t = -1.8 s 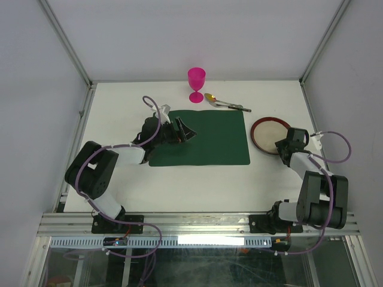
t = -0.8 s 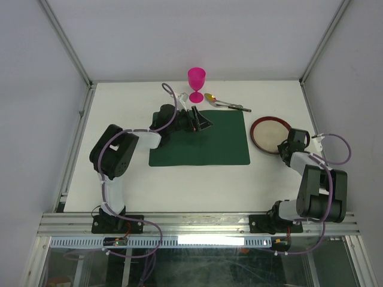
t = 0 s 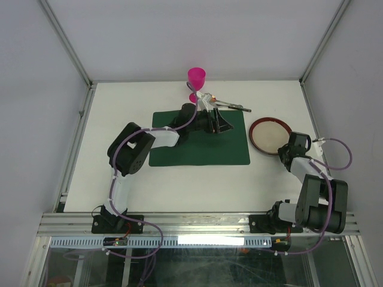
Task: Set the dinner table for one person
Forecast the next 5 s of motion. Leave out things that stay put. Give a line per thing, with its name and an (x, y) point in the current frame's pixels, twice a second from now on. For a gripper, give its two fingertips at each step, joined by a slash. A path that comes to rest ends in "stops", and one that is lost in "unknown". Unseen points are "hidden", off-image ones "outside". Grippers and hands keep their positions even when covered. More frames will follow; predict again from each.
red-rimmed plate: (271, 136) (271, 136) (267, 136) (265, 137) (265, 137) (262, 137) (252, 139) (246, 140) (244, 142) stops
robot's left gripper: (225, 126)/(233, 127) (225, 128)/(234, 129) (225, 130)/(233, 131) (223, 134)/(231, 135) (222, 138)/(230, 138) (222, 138)/(230, 137) (223, 137)/(230, 137) (223, 137)/(230, 137) (223, 138)/(229, 138) (223, 139)/(225, 139) (224, 139)/(225, 139)
robot's right gripper: (282, 152)/(282, 153) (281, 151)/(282, 152) (277, 150)/(278, 151) (276, 151)/(276, 152) (275, 151)/(276, 152) (274, 150)/(274, 150) (265, 152)/(265, 153) (261, 151)/(261, 152) stops

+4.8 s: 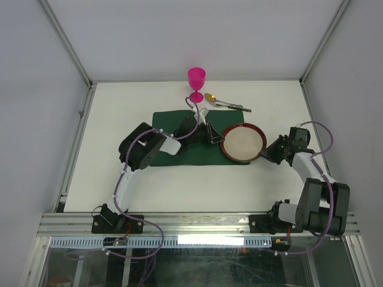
red-rimmed plate: (244, 142) (243, 142) (242, 142) (237, 139) (231, 136) (218, 134) (209, 132) (204, 134) (201, 135) (200, 136) (199, 137)
robot's left gripper: (224, 139)/(225, 139) (224, 139)/(225, 139) (222, 139)/(223, 139) (220, 135)/(221, 135) (211, 136)/(212, 136) (198, 135)/(199, 135) (189, 135)/(190, 134) (183, 138)/(185, 138) (179, 140)/(181, 140) stops
robot's right gripper: (259, 153)/(259, 153) (259, 152)/(260, 153) (259, 152)/(259, 152) (258, 146)/(258, 147) (250, 144)/(250, 145) (237, 140)/(238, 140) (228, 137)/(228, 137) (222, 138)/(223, 138) (218, 138)/(219, 139) stops

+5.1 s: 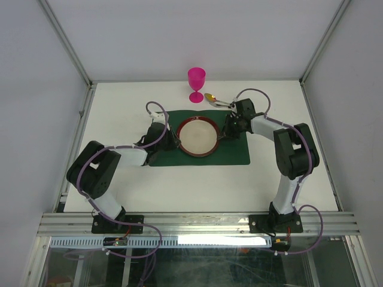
robot's left gripper: (179, 142)/(180, 141) (179, 142)/(181, 142) (179, 143)/(185, 143) (177, 142)/(188, 141) (171, 134)/(184, 133) (159, 121)/(172, 119) (159, 117)/(172, 115) (158, 115)/(170, 113) (157, 115)/(170, 113) (157, 115)/(170, 113) (159, 118)/(172, 116)
robot's right gripper: (218, 139)/(218, 139) (217, 139)/(218, 139) (215, 137)/(219, 138) (216, 138)/(219, 138) (221, 134)/(225, 135) (227, 124)/(231, 125) (229, 118)/(233, 119) (233, 113)/(237, 114) (234, 114)/(238, 115) (235, 114)/(239, 115) (237, 116)/(241, 117)

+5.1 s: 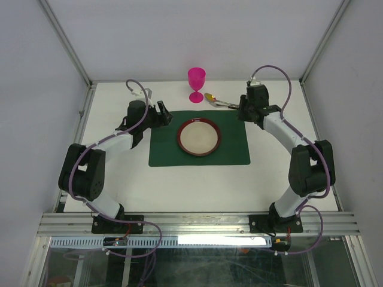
robot's left gripper: (159, 118)/(172, 116) (154, 115)/(169, 113) (149, 118)/(167, 115) (149, 117)/(166, 114) (145, 117)/(163, 113) (146, 117)/(164, 113) (147, 118)/(164, 114) (146, 119)/(164, 114) (146, 120)/(163, 116) stops
robot's right gripper: (238, 116)/(242, 116) (239, 113)/(246, 113) (240, 107)/(246, 107) (235, 109)/(245, 108) (236, 109)/(247, 107) (236, 110)/(246, 107) (234, 106)/(242, 103) (233, 104)/(240, 99) (233, 105)/(239, 100) stops

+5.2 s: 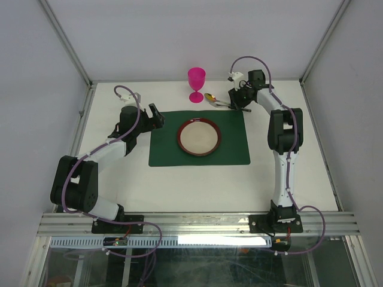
silver fork with dark handle: (230, 107) (231, 106) (231, 106) (232, 106) (231, 107) (230, 109) (231, 109) (233, 103) (233, 104) (226, 111) (210, 121)
robot's left gripper: (147, 122)/(164, 117) (147, 122)/(164, 118) (147, 122)/(164, 118) (147, 122)/(163, 117) (147, 122)/(163, 117) (146, 119)/(163, 114) (147, 120)/(163, 115) (147, 120)/(163, 114) (145, 117)/(162, 112) (144, 116)/(161, 111) (137, 115)/(155, 109)
robot's right gripper: (232, 108)/(237, 104) (231, 108)/(236, 105) (232, 107)/(234, 105) (233, 107)/(235, 106) (232, 109)/(234, 108) (231, 112)/(232, 111) (232, 111)/(233, 111) (235, 103)/(236, 102) (233, 105)/(234, 104) (229, 111)/(230, 110) (209, 123)/(210, 123)

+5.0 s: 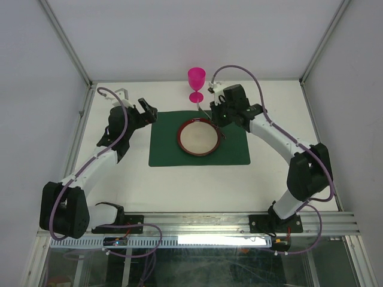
silver fork with dark handle: (211, 121) (185, 130) (171, 131) (167, 131) (165, 133) (169, 136) stops
robot's left gripper: (137, 115)/(155, 109) (132, 117)/(150, 110) (112, 122)/(130, 110) (106, 125)/(124, 111) (107, 126)/(125, 112) (108, 127)/(126, 114) (108, 127)/(126, 113) (109, 127)/(127, 114) (110, 127)/(127, 114) (110, 127)/(127, 115) (115, 131)/(132, 118)
robot's right gripper: (212, 122)/(213, 122) (179, 133)/(180, 132) (171, 131)/(171, 130) (172, 132)/(173, 132) (165, 134)/(166, 134) (172, 135)/(173, 135) (174, 138)/(175, 138) (172, 136)/(173, 136) (169, 137)/(170, 137) (167, 137)/(171, 136) (180, 118)/(185, 118)

